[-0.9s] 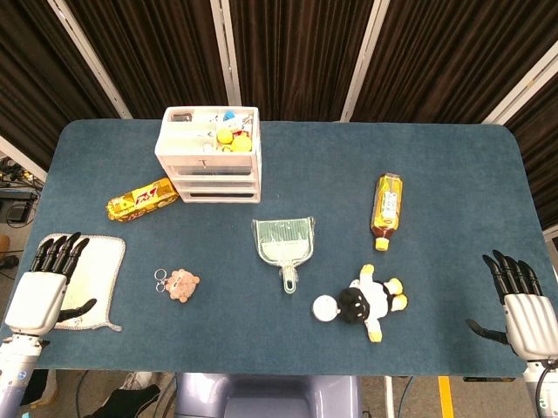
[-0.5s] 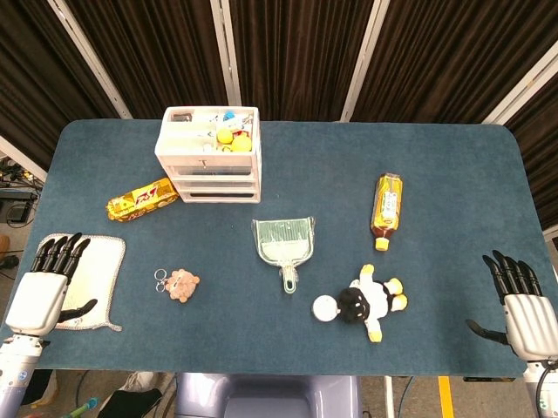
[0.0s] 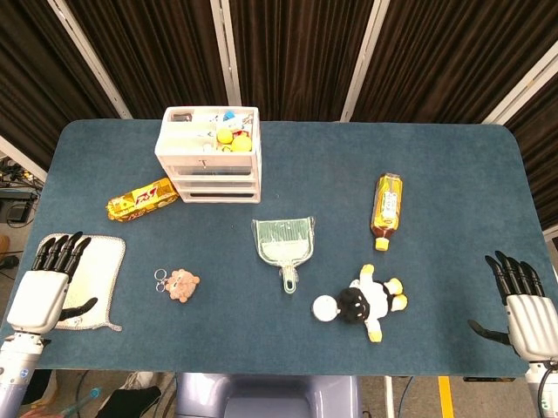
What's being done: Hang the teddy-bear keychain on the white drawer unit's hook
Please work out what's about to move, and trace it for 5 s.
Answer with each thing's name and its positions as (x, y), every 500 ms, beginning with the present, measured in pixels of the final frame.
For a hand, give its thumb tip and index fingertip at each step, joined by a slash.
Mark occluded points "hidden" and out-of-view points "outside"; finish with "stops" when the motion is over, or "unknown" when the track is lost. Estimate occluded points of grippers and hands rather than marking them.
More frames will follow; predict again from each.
teddy-bear keychain: (180, 285) (180, 285) (180, 285) (180, 285) (180, 285) (180, 285) (180, 285) (180, 285) (180, 285) (184, 270) (211, 231)
left robot hand: (97, 299)/(91, 238) (106, 277)/(106, 236) (124, 268)/(127, 242) (144, 276)/(149, 254) (155, 279)/(160, 259) (159, 281)/(164, 261) (159, 281)/(163, 263) (162, 280)/(166, 267) (162, 281)/(165, 270) (175, 254)/(176, 244) (206, 215)/(210, 207)

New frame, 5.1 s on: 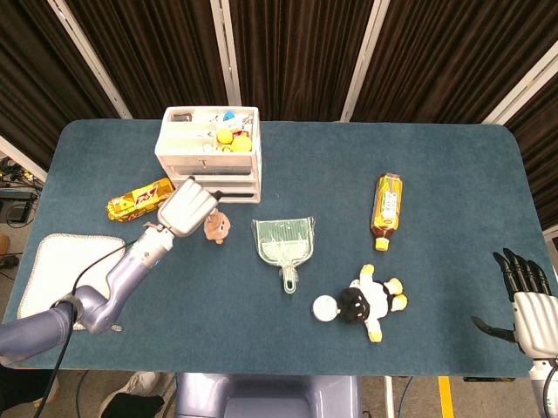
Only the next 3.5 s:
teddy-bear keychain: (216, 224) (224, 203) (227, 195) (215, 188) stops
left robot hand: (213, 207)/(217, 199) (227, 185)/(234, 179) (228, 177)/(235, 171) (217, 173)/(224, 167) (217, 175)/(223, 170) (216, 176)/(222, 170) (217, 177)/(224, 170) (219, 180)/(231, 157)

